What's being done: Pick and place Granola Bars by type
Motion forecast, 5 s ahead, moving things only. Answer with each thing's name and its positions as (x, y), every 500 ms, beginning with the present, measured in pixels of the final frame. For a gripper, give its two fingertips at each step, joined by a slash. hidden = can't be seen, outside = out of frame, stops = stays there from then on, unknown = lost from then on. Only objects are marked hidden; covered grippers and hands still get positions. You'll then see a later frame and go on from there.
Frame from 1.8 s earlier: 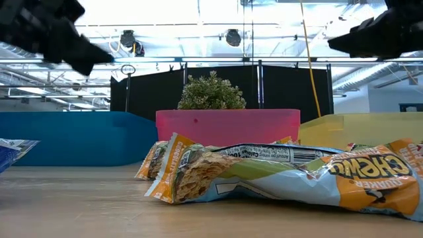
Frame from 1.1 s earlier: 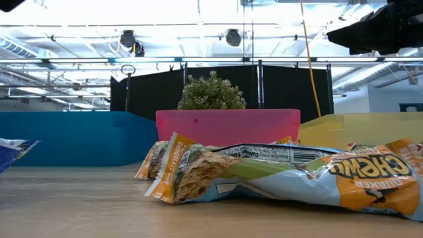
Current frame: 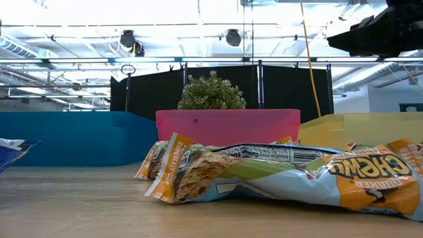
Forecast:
blue granola bar: hidden hidden hidden hidden hidden (114, 47) (126, 81) hidden hidden hidden hidden
robot's left gripper: outside outside outside outside outside (123, 56)/(122, 55) (105, 118)/(104, 119) (78, 140)/(76, 141) (89, 112)/(74, 110) (123, 17)/(121, 14) (113, 64)/(112, 64)

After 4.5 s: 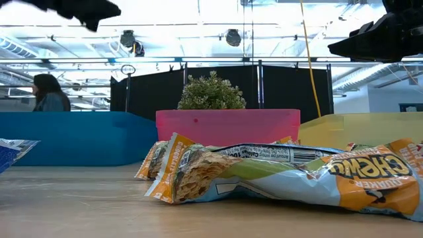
red granola bar: hidden hidden hidden hidden hidden hidden (420, 142) (410, 60) (386, 9) hidden hidden
robot's left gripper: (123, 17)/(121, 14) (113, 64)/(112, 64) stops
robot's right gripper: (332, 50)/(332, 50) (331, 49)/(331, 49) (305, 7)/(305, 7) (373, 29)/(373, 29) outside outside outside outside outside (343, 69)/(343, 69) (362, 141)/(360, 141)

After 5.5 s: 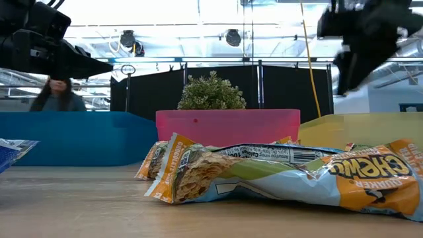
blue granola bar: (9, 153) (9, 153) (9, 153) (9, 153) (9, 153) (9, 153) (9, 153) (8, 152) (10, 121) (35, 21) (71, 37)
robot's left gripper: (113, 68)/(111, 68) (113, 67)/(112, 67) (113, 68)/(112, 67) (112, 51)/(111, 49) outside outside outside outside outside outside outside
robot's right gripper: (346, 94)/(338, 99) (320, 36)/(320, 36) (327, 46)/(327, 46) (337, 40)/(337, 40) stops

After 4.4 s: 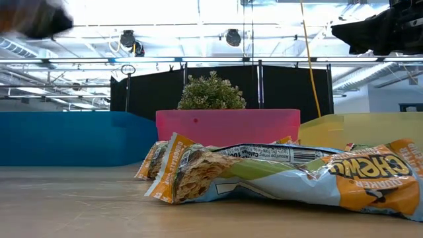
blue granola bar: (28, 17) (64, 34) (95, 63) hidden hidden hidden hidden hidden hidden hidden hidden
robot's left gripper: outside outside (94, 76)/(93, 75) (81, 138)/(79, 138) (129, 68)/(123, 63) (100, 24)/(99, 23) (97, 37)/(94, 35) (104, 39)/(102, 38) stops
robot's right gripper: (336, 39)/(336, 39) (336, 39)/(336, 39) (336, 40)/(336, 40) (336, 41)/(336, 41) (336, 44)/(336, 44) (336, 50)/(336, 50) (323, 48)/(323, 48) (301, 37)/(300, 37) (383, 97)/(342, 93) (391, 148)/(357, 135) (412, 197)/(370, 176)

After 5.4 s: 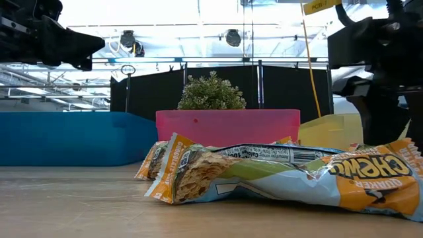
red granola bar: (387, 157) (376, 121) (366, 84) (357, 52) (367, 68) (381, 111) hidden hidden hidden hidden hidden
robot's left gripper: (104, 42)/(102, 40) (104, 41)/(102, 40) (104, 41)/(102, 40) (104, 41)/(102, 40) (104, 41)/(102, 40) (104, 41)/(102, 40) (104, 41)/(102, 40) (104, 41)/(102, 40) (107, 45)/(105, 44) (116, 42)/(115, 40) (121, 24)/(119, 22)
robot's right gripper: (407, 205)/(377, 190) (367, 125)/(361, 125) (337, 14)/(334, 15) (345, 48)/(343, 49) (341, 62)/(340, 63) (360, 132)/(359, 131) (356, 130)/(352, 128) (335, 81)/(333, 81) (325, 67)/(325, 67) (328, 61)/(328, 61) (328, 62)/(328, 62)

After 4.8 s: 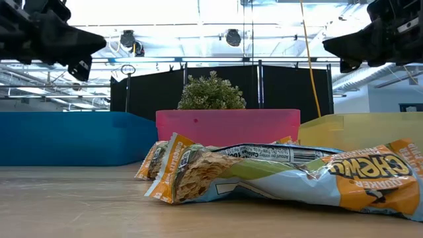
orange Chewy granola bar: (292, 178) (292, 178) (292, 178) (292, 178) (294, 179) (297, 181) (299, 182) (301, 182) (291, 56) hidden (200, 34)
robot's left gripper: (105, 43)/(103, 40) (150, 29)/(145, 22) (227, 33)/outside (269, 72)/(275, 6) (218, 123)/(205, 116) (212, 185)/(196, 220) (232, 172)/(228, 192) (233, 205)/(231, 228) (216, 83)/(208, 77) outside (185, 42)/(184, 39)

